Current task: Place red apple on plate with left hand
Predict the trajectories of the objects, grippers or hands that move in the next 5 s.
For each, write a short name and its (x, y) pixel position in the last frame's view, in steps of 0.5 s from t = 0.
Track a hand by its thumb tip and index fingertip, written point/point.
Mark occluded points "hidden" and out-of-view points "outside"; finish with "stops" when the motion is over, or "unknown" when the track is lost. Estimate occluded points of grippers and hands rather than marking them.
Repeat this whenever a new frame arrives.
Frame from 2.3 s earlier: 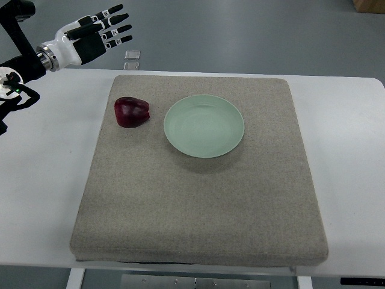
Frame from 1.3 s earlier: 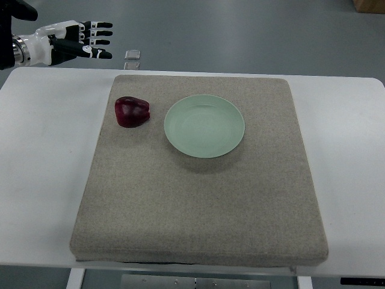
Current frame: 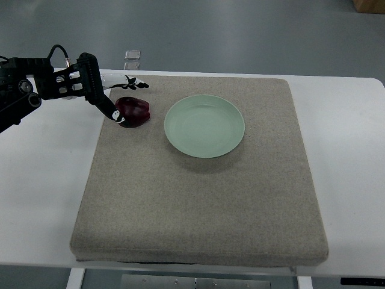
red apple: (132, 112) (132, 112) (129, 111) (124, 90) (131, 42) (184, 53) (201, 88) (202, 109) (201, 119) stops
black and white robot hand: (128, 125)/(149, 86) (128, 128)/(148, 96) (127, 128)/(145, 101) (125, 106)/(141, 81) (133, 61)/(149, 31) (184, 73)/(203, 43) (201, 107)/(218, 79) (201, 128)/(219, 101) (194, 133)/(218, 94) (192, 112)/(205, 65) (177, 64)/(171, 27)

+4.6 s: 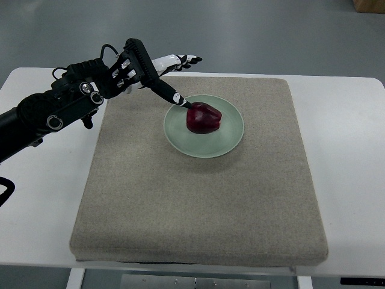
black and white robot hand: (192, 107)/(202, 59) (174, 55)/(164, 20) (152, 31)/(139, 12) (149, 33)/(138, 17) (143, 34)/(133, 18) (137, 29)/(128, 13) (126, 22)/(115, 8) (106, 13)/(93, 4) (99, 3)/(83, 0) stops

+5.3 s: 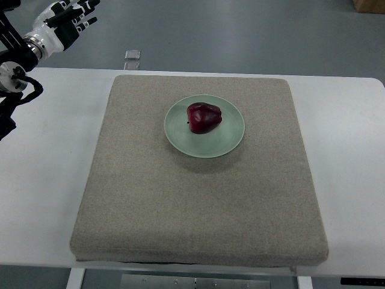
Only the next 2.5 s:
black and white robot hand: (99, 1)/(84, 0) (95, 0)/(80, 0) (90, 0)/(75, 0) outside outside outside

